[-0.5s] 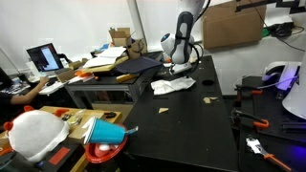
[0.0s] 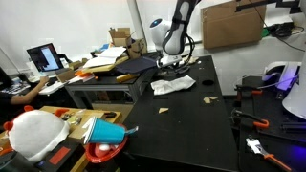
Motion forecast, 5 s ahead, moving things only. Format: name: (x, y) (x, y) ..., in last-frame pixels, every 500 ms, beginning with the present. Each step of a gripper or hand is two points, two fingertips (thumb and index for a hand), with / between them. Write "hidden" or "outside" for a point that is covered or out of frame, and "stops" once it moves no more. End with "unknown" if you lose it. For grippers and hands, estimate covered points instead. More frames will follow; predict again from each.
white towel: (173, 86) (173, 86) (173, 86) (173, 86) (173, 86) (173, 86) (168, 88) (165, 97) (163, 101) stops
gripper: (174, 72)/(169, 73) (169, 80)/(156, 85) (173, 78)/(162, 84) (174, 78)/(164, 85) (176, 82)/(168, 88) (173, 84)/(170, 86) (164, 87)/(164, 88) (159, 98)/(158, 99) (161, 94)/(155, 100) (166, 85)/(161, 88) (168, 101)/(168, 101)

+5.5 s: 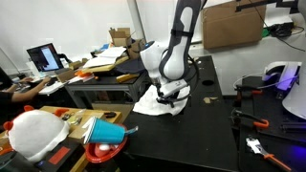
white towel: (163, 101) (163, 105) (166, 117) (177, 129) (182, 133) (186, 135) (189, 136) stops
white VR controller: hidden hidden hidden hidden hidden hidden hidden hidden (297, 28) (298, 21) hidden
operator's hand: outside outside outside outside outside outside outside outside (301, 27)/(295, 34) (302, 19)/(298, 26) outside
gripper: (172, 106)/(172, 106) (171, 112)/(171, 113) (177, 125)/(177, 125) (194, 137)/(194, 137) (210, 142)/(210, 143) (198, 121)/(197, 122) (182, 81)/(174, 86) (176, 63)/(164, 68) (177, 60)/(165, 65) (178, 54)/(167, 61) (172, 51)/(164, 59)

